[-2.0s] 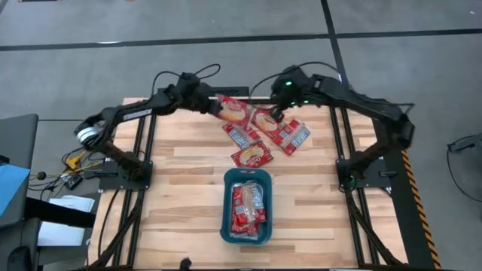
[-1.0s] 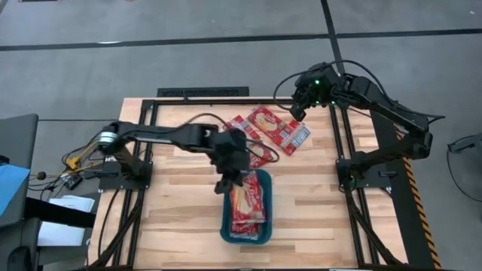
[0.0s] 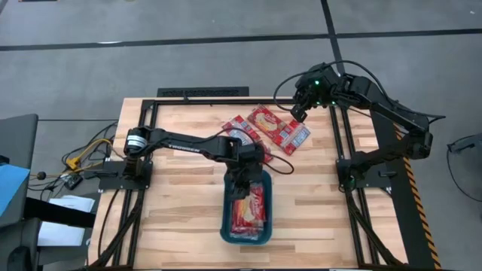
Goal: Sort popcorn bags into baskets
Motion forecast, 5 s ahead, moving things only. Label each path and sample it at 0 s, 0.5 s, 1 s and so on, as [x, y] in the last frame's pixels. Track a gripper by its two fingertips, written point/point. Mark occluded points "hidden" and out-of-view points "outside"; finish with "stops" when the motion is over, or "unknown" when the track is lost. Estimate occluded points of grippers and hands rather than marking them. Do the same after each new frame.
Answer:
robot's left gripper: [250, 194]/[250, 195] [252, 190]/[251, 196] [249, 170]/[249, 179] [225, 120]/[230, 127] [217, 109]/[222, 113] [222, 118]/[226, 121] [223, 121]/[228, 123] [224, 121]/[229, 123] [222, 117]/[232, 123] [223, 119]/[233, 123] [224, 121]/[234, 125]
robot's right gripper: [292, 99]/[294, 97] [294, 100]/[294, 99] [293, 99]/[294, 99] [282, 114]/[283, 113] [265, 126]/[265, 125] [259, 136]/[260, 135] [259, 138]/[259, 137] [258, 139]/[258, 138] [257, 139]/[258, 138] [255, 138]/[256, 138] [252, 137]/[253, 136]

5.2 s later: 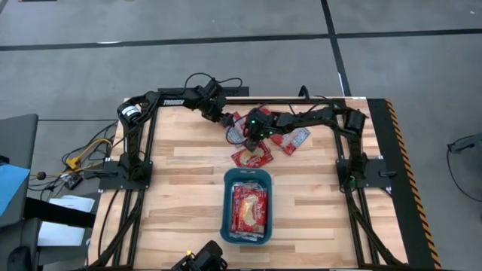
red popcorn bag: [239, 129] [235, 131] [234, 132] [238, 138] [242, 145] [249, 218] [251, 205] [251, 204] [251, 209] stops
robot's left gripper: [225, 122]/[235, 126] [226, 127]/[235, 130] [227, 127]/[228, 128] [229, 118]/[229, 119] [235, 135]/[236, 136] [248, 209]/[248, 210] [249, 196]/[249, 197] [248, 194]/[248, 196] [249, 191]/[248, 200] [247, 175]/[248, 188] [222, 132]/[225, 146]
robot's right gripper: [250, 139]/[250, 138] [243, 139]/[244, 139] [245, 139]/[245, 138] [267, 129]/[267, 128] [293, 122]/[294, 121] [301, 123]/[301, 122] [299, 128]/[299, 127] [299, 128]/[300, 126] [299, 128]/[300, 126] [288, 128]/[288, 126] [266, 138]/[266, 138]

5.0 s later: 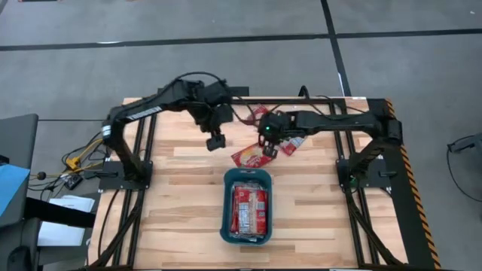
red popcorn bag: [252, 157] [252, 157] [240, 157] [238, 156] [235, 155] [233, 156] [233, 156] [232, 153] [230, 148] [228, 165] [225, 187]
robot's left gripper: [222, 132]/[225, 146] [225, 149]/[228, 156] [217, 143]/[224, 146] [219, 153]/[227, 154] [223, 159]/[229, 160] [225, 159]/[228, 160] [227, 158]/[227, 158] [227, 133]/[227, 133] [224, 136]/[224, 136] [225, 163]/[225, 163] [240, 191]/[240, 191]
robot's right gripper: [266, 138]/[266, 138] [263, 155]/[264, 155] [254, 155]/[254, 155] [249, 153]/[249, 153] [246, 152]/[246, 152] [239, 149]/[239, 149] [241, 144]/[241, 143] [258, 128]/[258, 128] [266, 130]/[266, 129] [266, 133]/[266, 132] [269, 142]/[270, 141]

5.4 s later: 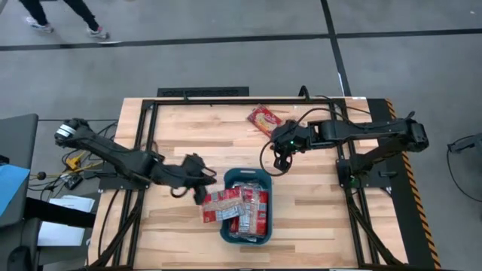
red popcorn bag: [223, 205] [202, 206] [190, 206] [192, 207] [206, 173] [211, 151] [205, 150] [212, 149] [219, 148] [220, 146] [211, 132]
robot's left gripper: [217, 181]/[218, 181] [201, 181]/[205, 196] [195, 190]/[199, 207] [186, 192]/[189, 208] [199, 166]/[202, 178] [199, 127]/[204, 138] [184, 141]/[193, 146] [193, 149]/[202, 151] [202, 152]/[206, 153] [209, 146]/[209, 146] [210, 121]/[210, 121]
robot's right gripper: [270, 148]/[270, 148] [269, 150]/[269, 148] [264, 154]/[265, 152] [257, 164]/[257, 162] [257, 154]/[257, 153] [258, 151]/[259, 150] [258, 146]/[259, 144] [258, 146]/[259, 144] [258, 140]/[258, 139] stops

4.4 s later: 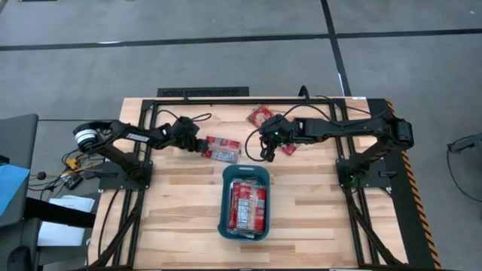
red popcorn bag: [221, 149] [213, 135] [204, 136] [203, 137] [205, 137] [212, 136] [211, 135] [212, 136] [220, 150] [233, 188] [241, 195]
robot's left gripper: [207, 150]/[208, 150] [209, 125]/[209, 125] [209, 123]/[209, 123] [197, 124]/[203, 129] [191, 126]/[202, 132] [205, 135]/[209, 137] [208, 135]/[208, 135] [203, 117]/[203, 117] [212, 134]/[212, 134] [229, 169]/[229, 169] [248, 186]/[248, 186]
robot's right gripper: [259, 139]/[260, 138] [259, 140]/[259, 140] [250, 144]/[251, 140] [248, 145]/[250, 139] [250, 148]/[251, 142] [250, 148]/[251, 143] [251, 152]/[252, 147] [252, 152]/[253, 147] [273, 129]/[275, 124] [279, 125]/[281, 121] [281, 129]/[283, 125]

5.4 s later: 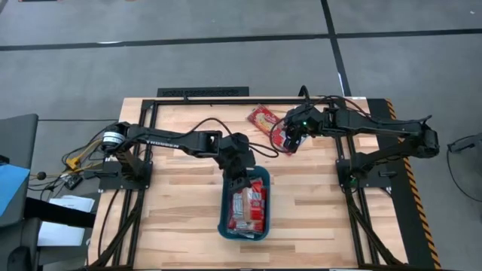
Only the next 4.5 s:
red popcorn bag: [248, 200] [249, 208] [251, 205] [250, 209] stops
red popcorn bag: [268, 123] [268, 123] [268, 123] [268, 123] [268, 123] [267, 124] [245, 137] [238, 141] [237, 138] [238, 130]
robot's left gripper: [251, 186]/[251, 186] [253, 189]/[253, 189] [255, 187]/[256, 188] [257, 184]/[257, 190] [247, 130]/[250, 138] [224, 105]/[229, 109] [222, 119]/[227, 120] [218, 134]/[223, 135] [223, 135]/[227, 136] [227, 127]/[227, 127]
robot's right gripper: [281, 130]/[284, 125] [281, 129]/[283, 125] [281, 129]/[283, 125] [281, 129]/[284, 125] [282, 118]/[285, 114] [277, 126]/[280, 123] [255, 144]/[257, 140] [249, 146]/[251, 143] [247, 146]/[248, 142] [252, 138]/[254, 135]

